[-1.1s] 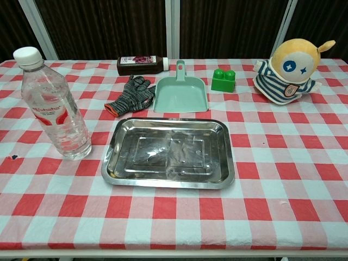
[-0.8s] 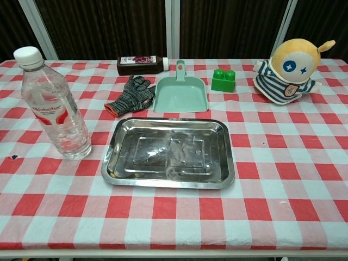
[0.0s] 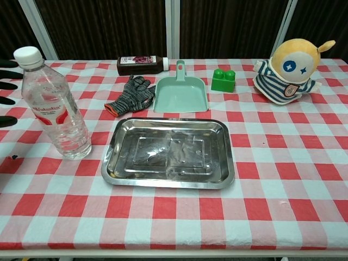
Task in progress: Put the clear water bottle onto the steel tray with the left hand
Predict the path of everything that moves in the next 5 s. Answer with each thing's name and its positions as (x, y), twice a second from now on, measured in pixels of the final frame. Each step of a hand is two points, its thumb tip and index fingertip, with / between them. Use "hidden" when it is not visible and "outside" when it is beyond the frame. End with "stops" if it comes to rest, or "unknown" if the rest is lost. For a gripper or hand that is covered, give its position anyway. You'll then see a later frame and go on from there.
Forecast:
clear water bottle: (55, 108) (55, 108) (59, 107) (60, 95) (60, 45) (71, 8) (79, 55) (38, 45) (55, 48) (123, 70) (141, 92)
left robot hand: (17, 121)/(18, 64) (53, 119)/(57, 66) (67, 103)/(70, 75) (73, 88)/(72, 66) (72, 31)/(70, 8) outside (91, 44)/(89, 17) (49, 28)/(46, 4) (65, 29)/(59, 4) (138, 60)/(135, 36) (158, 87)/(156, 63)

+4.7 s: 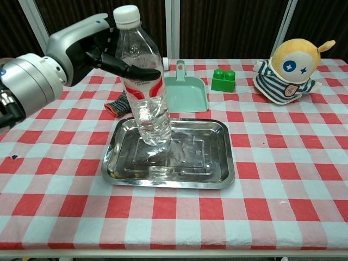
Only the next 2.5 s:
clear water bottle: (144, 79) (139, 100) (134, 111) stops
left robot hand: (161, 74)/(158, 53) (156, 96)/(154, 71) (150, 110)/(152, 78) (148, 102)/(152, 52) outside outside

